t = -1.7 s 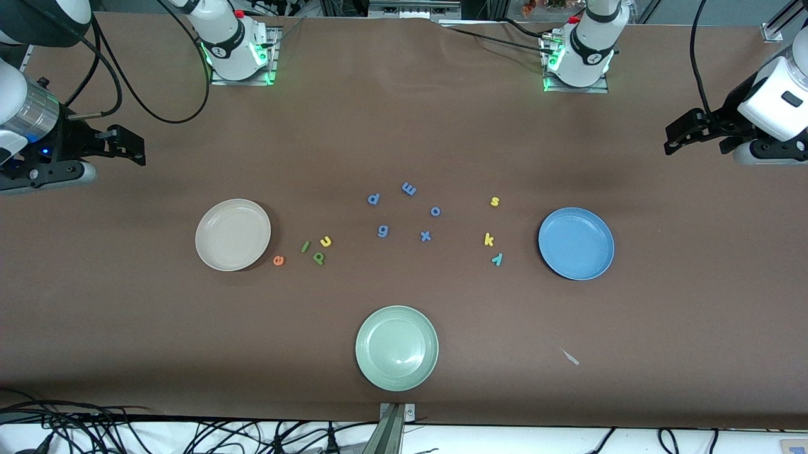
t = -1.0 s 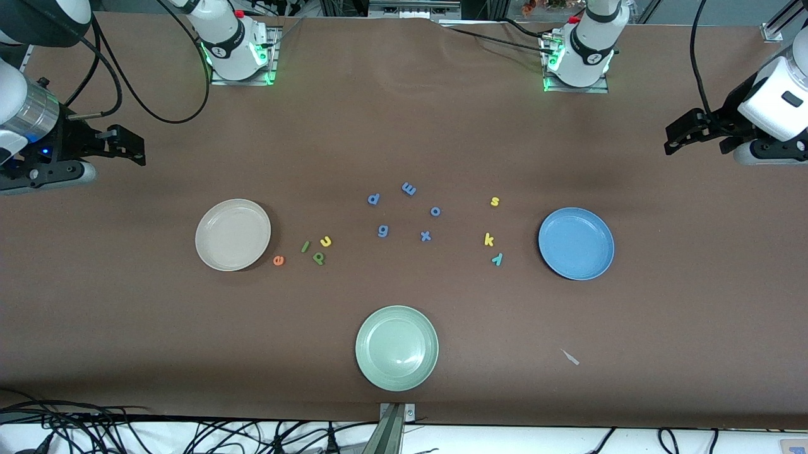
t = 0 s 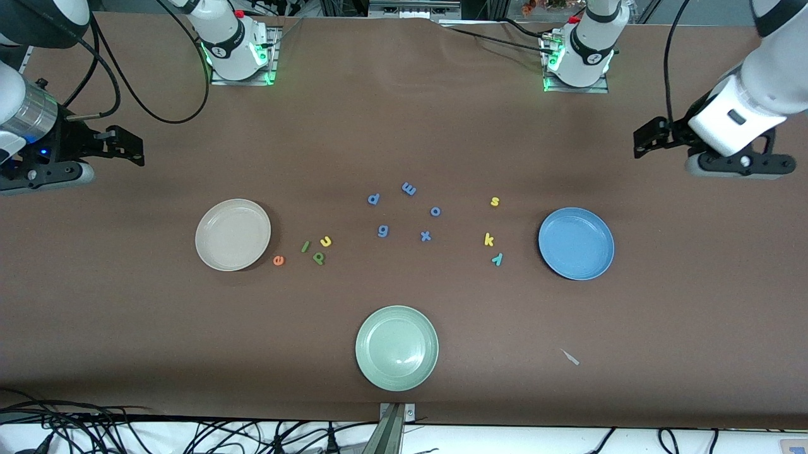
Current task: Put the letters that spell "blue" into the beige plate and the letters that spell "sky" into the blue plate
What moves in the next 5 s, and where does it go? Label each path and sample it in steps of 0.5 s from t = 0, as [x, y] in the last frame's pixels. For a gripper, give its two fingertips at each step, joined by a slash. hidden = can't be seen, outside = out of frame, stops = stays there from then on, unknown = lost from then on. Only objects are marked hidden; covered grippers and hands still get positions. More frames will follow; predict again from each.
robot's left gripper: [636, 154]/[685, 156] [606, 178]/[651, 182] [536, 223]/[574, 231] [489, 238]/[522, 248] [486, 247]/[514, 257] [486, 253]/[509, 262] [492, 258]/[501, 262] [510, 261]/[519, 264] [567, 253]/[576, 257] [567, 242]/[581, 248] [539, 241]/[573, 253]
robot's right gripper: [90, 170]/[140, 162] [89, 170]/[139, 162] [94, 174]/[143, 167] [105, 182]/[153, 174] [149, 221]/[192, 211] [247, 274]/[282, 257] [270, 279]/[299, 259] [274, 272]/[301, 252] [264, 273]/[289, 254] [267, 271]/[288, 255] [269, 266]/[283, 256]

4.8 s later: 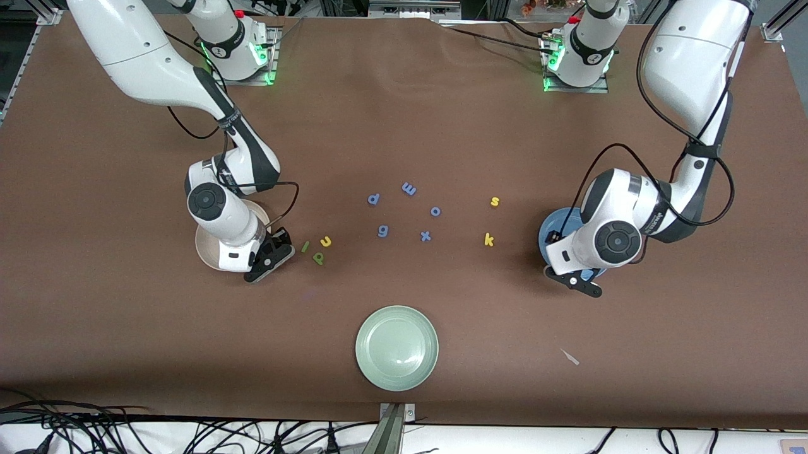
green letter l: [306, 246] [306, 246] [306, 246] [306, 246] [306, 246] [306, 246] [306, 246] [306, 246] [306, 246] [299, 245] [276, 244]
yellow letter k: [489, 240] hidden hidden hidden hidden hidden hidden hidden [552, 240] stops
robot's left gripper: [556, 243]/[585, 255] [494, 234]/[528, 242] [471, 235]/[498, 240] [479, 238]/[492, 240] [517, 237]/[526, 238] [567, 237]/[576, 238] [549, 232]/[570, 236] [515, 217]/[550, 223] [480, 199]/[512, 204] [480, 196]/[502, 200] [483, 197]/[499, 200]
robot's right gripper: [268, 267]/[285, 255] [271, 264]/[280, 258] [260, 264]/[269, 258] [227, 248]/[237, 241] [224, 239]/[247, 226] [264, 243]/[288, 234] [287, 243]/[311, 241] [289, 244]/[312, 243] [295, 243]/[313, 243] [298, 245]/[305, 244] [280, 245]/[284, 245]

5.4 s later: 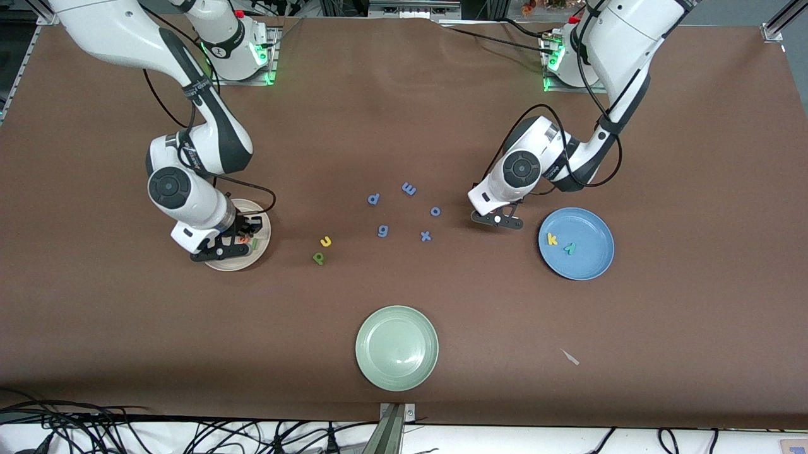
yellow letter u: [326, 241] [326, 241] [326, 241] [326, 241] [326, 241] [306, 239] [279, 237] [247, 219] hidden hidden hidden
robot's left gripper: [487, 197]/[496, 199] [498, 196]/[506, 198] [555, 205]/[564, 207] [588, 222]/[596, 225] [576, 223]/[596, 231] [589, 223]/[630, 234] [639, 202]/[691, 209] [680, 184]/[733, 185] [667, 158]/[718, 159] [660, 158]/[710, 159] [660, 159]/[710, 160]
robot's right gripper: [244, 236]/[251, 235] [254, 229]/[280, 228] [297, 230]/[321, 235] [317, 234]/[340, 239] [318, 239]/[338, 242] [323, 241]/[333, 243] [281, 237]/[292, 237] [227, 208]/[240, 206] [233, 222]/[261, 219] [288, 240]/[314, 240] [304, 253]/[328, 253]

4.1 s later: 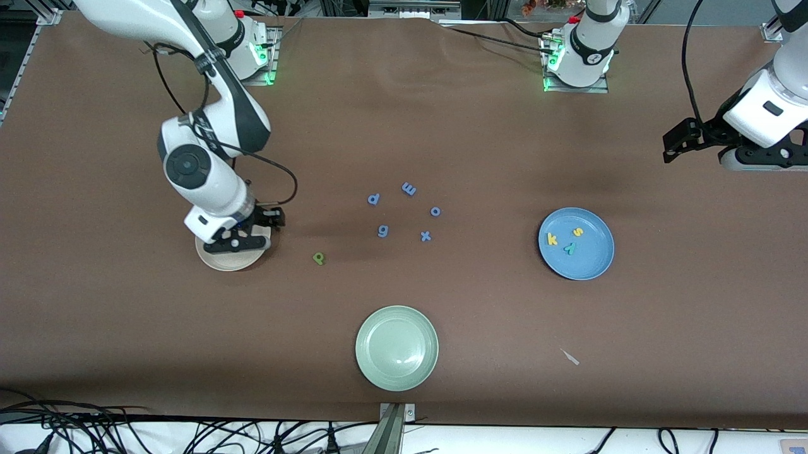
green letter b: [318, 259] [318, 259] [318, 259] [302, 256] [274, 252] hidden hidden [212, 235] stops
robot's right gripper: [249, 230]/[277, 228] [299, 243]/[325, 244] [304, 255]/[328, 255] [308, 257]/[323, 256] [294, 257]/[305, 256] [218, 235]/[230, 232] [202, 226]/[220, 222] [180, 214]/[214, 208] [138, 171]/[184, 165] [107, 160]/[156, 155] [104, 158]/[153, 152]

